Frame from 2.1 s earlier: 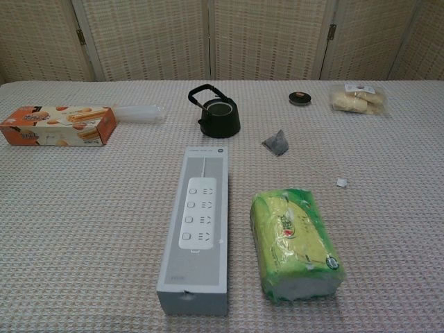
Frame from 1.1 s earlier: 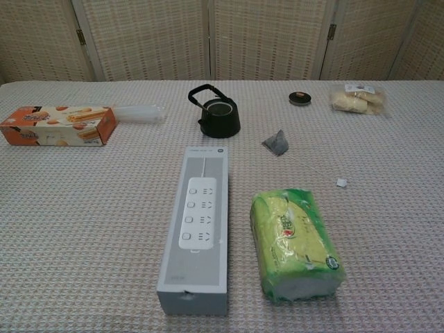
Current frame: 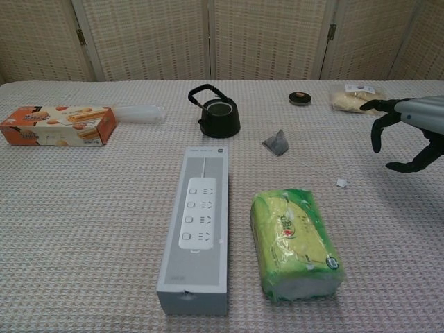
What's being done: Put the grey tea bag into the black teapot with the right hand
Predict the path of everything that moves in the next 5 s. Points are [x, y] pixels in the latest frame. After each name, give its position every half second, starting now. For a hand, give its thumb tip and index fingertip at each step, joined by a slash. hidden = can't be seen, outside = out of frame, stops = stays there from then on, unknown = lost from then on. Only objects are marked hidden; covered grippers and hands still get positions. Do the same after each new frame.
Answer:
grey pyramid tea bag: [276, 143] [276, 143] [276, 143] [276, 143] [277, 143] [277, 144] [281, 146] [308, 156] [316, 138] [277, 109] [263, 104]
right five-fingered robot hand: [387, 165]/[377, 151] [368, 175]/[360, 162] [357, 184]/[349, 172] [347, 188]/[341, 177] [341, 185]/[339, 179] [339, 179]/[343, 175] [339, 154]/[344, 151] [335, 101]/[341, 96] [319, 50]/[326, 45] [289, 20]/[295, 16] [259, 15]/[265, 10]

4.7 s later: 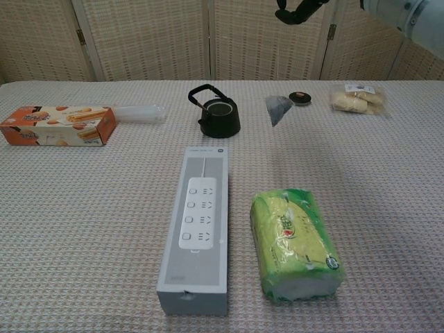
grey pyramid tea bag: [277, 109] [253, 100] [222, 86] [222, 102] [220, 104] [219, 108] stops
right five-fingered robot hand: [276, 12]/[282, 8] [248, 16]/[253, 12] [230, 17]/[234, 13] [219, 24]/[224, 19] [215, 34]/[220, 30] [221, 51]/[225, 47] [230, 83]/[235, 79] [252, 131]/[231, 106] [273, 114]/[239, 78] [265, 65]/[239, 59] [255, 69]/[236, 71]

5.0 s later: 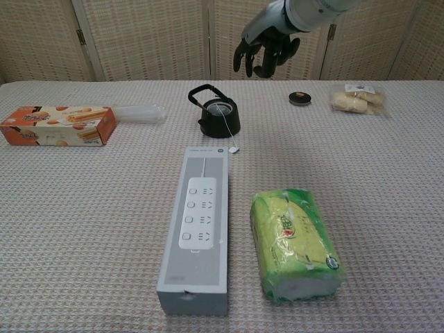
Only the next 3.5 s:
right five-fingered robot hand: [255, 69]/[236, 71] [239, 87]/[224, 89] [229, 96]/[217, 99] [226, 100]/[215, 104] [225, 106]/[215, 110] [225, 104]/[214, 109] [234, 101]/[211, 90] [356, 76]/[342, 49]

